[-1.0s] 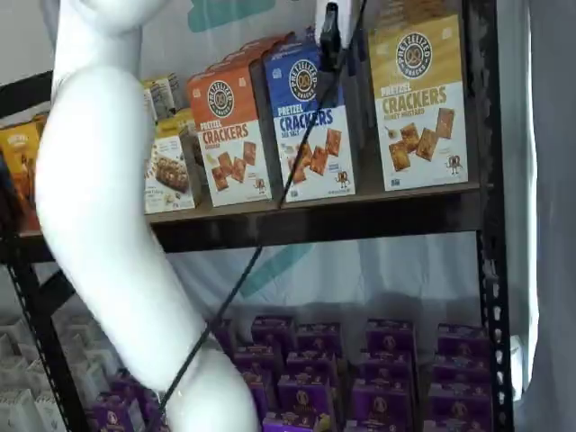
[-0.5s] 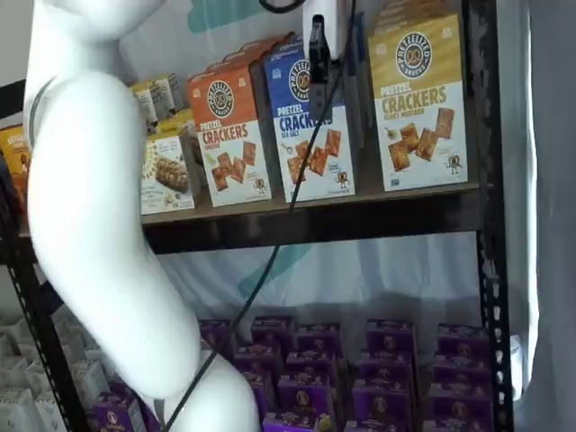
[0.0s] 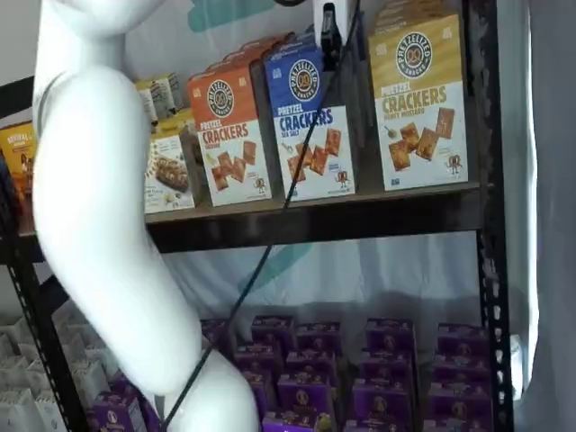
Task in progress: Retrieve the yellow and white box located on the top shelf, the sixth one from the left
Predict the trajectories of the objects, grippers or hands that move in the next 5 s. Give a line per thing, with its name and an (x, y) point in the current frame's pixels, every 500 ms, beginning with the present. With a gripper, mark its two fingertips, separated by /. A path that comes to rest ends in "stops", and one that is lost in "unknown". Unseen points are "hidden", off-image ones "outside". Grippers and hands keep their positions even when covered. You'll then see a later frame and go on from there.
robot gripper: (329, 71)/(354, 75) (331, 68)/(354, 74) (340, 62)/(358, 70) (370, 64)/(385, 71) (384, 64)/(397, 71) (388, 73)/(400, 79) (392, 72)/(402, 77) (392, 70)/(401, 76) stops

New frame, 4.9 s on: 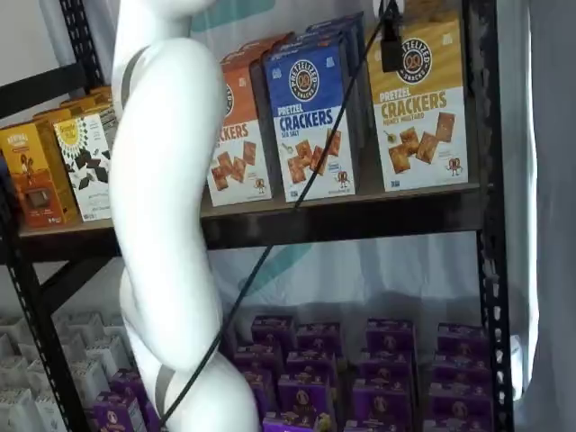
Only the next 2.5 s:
yellow and white pretzel cracker box: (419, 105) (418, 105) (418, 102) (406, 109) (378, 128) (340, 155)
robot gripper: (392, 71)/(399, 74) (392, 68)/(397, 72) (391, 67)/(396, 70) (376, 74)/(383, 77) (348, 91)/(356, 94) (309, 115)/(319, 117)

